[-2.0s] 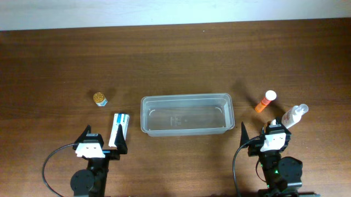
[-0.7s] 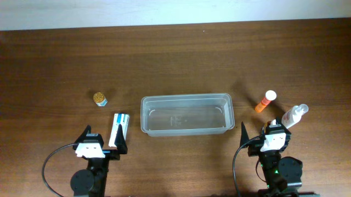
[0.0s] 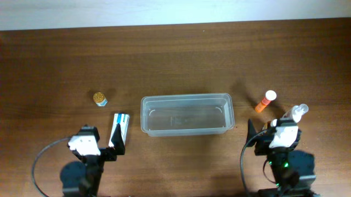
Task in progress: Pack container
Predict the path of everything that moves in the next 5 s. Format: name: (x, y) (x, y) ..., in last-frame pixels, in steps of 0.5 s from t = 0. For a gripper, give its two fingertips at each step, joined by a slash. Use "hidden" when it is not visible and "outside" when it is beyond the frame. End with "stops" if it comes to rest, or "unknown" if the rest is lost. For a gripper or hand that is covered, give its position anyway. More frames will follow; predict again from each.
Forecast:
orange tube with white cap: (265, 102) (265, 102) (265, 102) (266, 101) (268, 97) (245, 97) (222, 108) stops
robot's left gripper: (88, 126)/(118, 125) (88, 118)/(117, 114) (92, 117)/(120, 112) stops
robot's right gripper: (250, 120)/(281, 118) (264, 101)/(295, 106) (260, 100)/(286, 107) (262, 97)/(272, 99) (266, 95)/(269, 96) (241, 96)/(244, 95) (221, 108)/(223, 108) (225, 107)/(233, 106) (269, 111)/(290, 117) (266, 122)/(285, 128) (271, 128)/(274, 129)

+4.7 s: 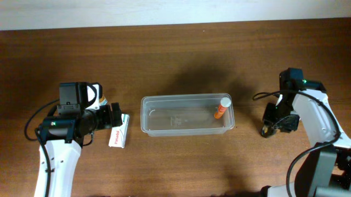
dark bottle with white cap: (270, 128) (273, 125) (244, 117) (228, 118) (224, 120) stops
white bottle with clear cap: hidden hidden hidden (295, 116) (295, 116) (295, 116) (295, 116) (295, 116) (295, 116) (290, 111) (244, 100)
robot's right gripper: (267, 126)/(279, 130) (270, 126)/(273, 127) (246, 123)/(250, 123) (226, 117)/(230, 117) (224, 118)/(231, 118) (228, 117)/(236, 117) (300, 93)/(319, 103) (294, 107)/(307, 115) (293, 111)/(302, 115) (292, 111)/(295, 113) (248, 99)/(252, 99)

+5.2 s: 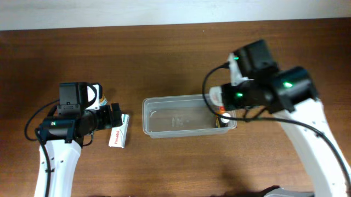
white bottle with clear cap: (222, 95) (213, 106) (209, 107) stops
white Panadol box: (119, 130) (119, 130) (119, 130) (119, 130) (119, 130) (121, 115) (123, 99) (181, 118) (177, 119) stops
robot's left gripper: (92, 118)/(120, 114) (92, 118)/(120, 114) (92, 119)/(120, 114) (93, 118)/(121, 114) (105, 131)/(129, 126) (118, 132)/(127, 131) (120, 98)/(130, 98) (180, 111)/(186, 119) (149, 86)/(171, 104) (88, 95)/(113, 91) (95, 100)/(116, 96)
robot's right gripper: (224, 99)/(228, 98) (210, 103)/(214, 103) (207, 104)/(215, 103) (265, 78)/(293, 83) (274, 85)/(300, 92) stops

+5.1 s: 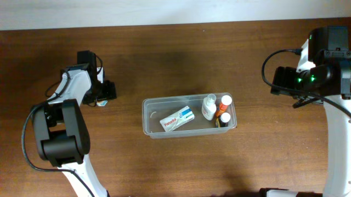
small jar with gold lid: (100, 99) (103, 103) hidden (152, 118) (153, 122) (154, 127) stops
robot's left gripper: (96, 101)/(114, 97) (101, 104)/(110, 102) (140, 87)/(151, 89) (152, 109)/(163, 112) (143, 96)/(163, 100) (82, 86)/(112, 81) (77, 122)/(111, 118) (80, 157)/(113, 154) stops
robot's right gripper: (273, 86)/(300, 92) (273, 86)/(300, 92) (273, 86)/(300, 92) (273, 86)/(300, 92) (272, 86)/(299, 91) (257, 80)/(280, 82) (262, 124)/(294, 126) (255, 145)/(285, 147) (254, 129)/(285, 126) (247, 121)/(276, 118) (247, 121)/(276, 118)

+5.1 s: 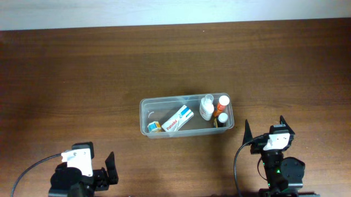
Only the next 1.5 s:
robot's left gripper: (80, 157)/(113, 154) (89, 135)/(119, 132) (90, 127)/(119, 125) (90, 127)/(119, 125)

